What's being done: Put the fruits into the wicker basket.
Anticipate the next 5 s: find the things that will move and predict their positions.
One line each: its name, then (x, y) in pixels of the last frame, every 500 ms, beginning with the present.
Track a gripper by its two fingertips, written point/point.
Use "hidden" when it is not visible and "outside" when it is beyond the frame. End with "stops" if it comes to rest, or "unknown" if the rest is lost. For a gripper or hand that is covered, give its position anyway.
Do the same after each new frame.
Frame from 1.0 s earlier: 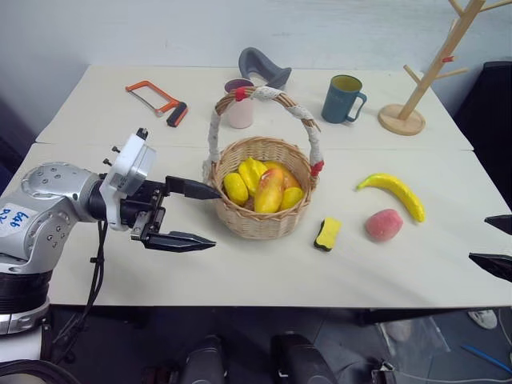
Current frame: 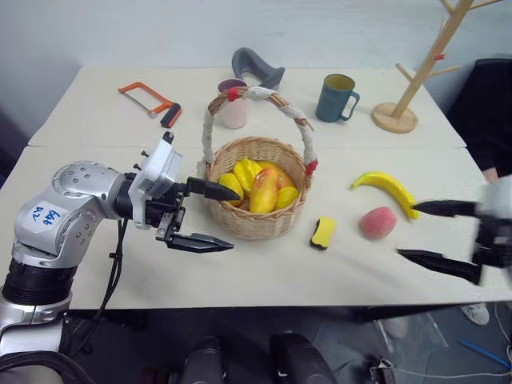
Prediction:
yellow and black sponge eraser: (323, 233) (322, 231) (319, 231) (317, 241) (465, 216) (456, 259) (456, 259) (454, 258) (450, 255) (453, 257) (458, 260)
pink peach: (378, 222) (375, 221) (375, 221) (378, 222) (383, 225) (379, 222) (379, 222) (379, 222) (346, 221) (256, 164) (238, 181)
left gripper: (241, 198)/(234, 246) (244, 199)/(238, 249) (242, 198)/(239, 247) (248, 192)/(246, 242) (274, 179)/(270, 231) (275, 175)/(274, 225) (270, 170)/(270, 218) (270, 166)/(269, 215) (232, 176)/(238, 219) (214, 174)/(226, 215) (227, 168)/(237, 211)
right gripper: (410, 207)/(396, 251) (329, 211)/(338, 249) (309, 213)/(323, 245) (312, 234)/(318, 246) (467, 214)/(458, 226) (462, 256)/(445, 263) (440, 209)/(404, 211) (400, 213)/(368, 218) (352, 216)/(328, 230) (263, 162)/(241, 174) (266, 163)/(242, 185)

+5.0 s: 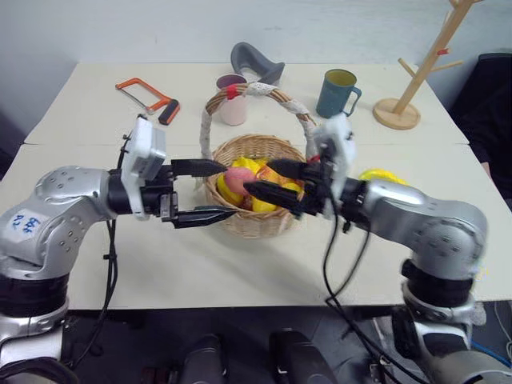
yellow and black sponge eraser: (458, 260) (456, 258) (454, 257) (451, 257) (450, 257) (458, 259) hidden (450, 254) (454, 258) (460, 262) (453, 256)
pink peach: (238, 181) (238, 180) (237, 180) (235, 182) (235, 182) (240, 182) (242, 186) (236, 186) (254, 178) (290, 159) (380, 161)
yellow banana: (392, 185) (390, 183) (388, 182) (378, 192) (331, 185) (244, 168) (254, 177) (248, 177) (272, 167) (325, 149) (419, 157)
wicker basket: (257, 174) (256, 174) (255, 174) (254, 175) (253, 175) (255, 172) (258, 174) (251, 174) (276, 167) (327, 157) (420, 166)
left gripper: (227, 168)/(237, 211) (253, 168)/(257, 215) (274, 167)/(274, 218) (244, 166)/(249, 211) (216, 164)/(226, 205) (210, 162)/(222, 203) (213, 155)/(224, 197) (231, 155)/(239, 198) (238, 154)/(246, 198) (246, 150)/(253, 197) (266, 146)/(270, 191)
right gripper: (266, 163)/(242, 185) (351, 182)/(323, 195) (413, 198)/(384, 204) (406, 205)/(382, 213) (361, 196)/(341, 205) (270, 170)/(252, 181) (289, 157)/(262, 182) (324, 139)/(294, 154) (329, 137)/(313, 140) (381, 130)/(372, 132) (476, 150)/(468, 153)

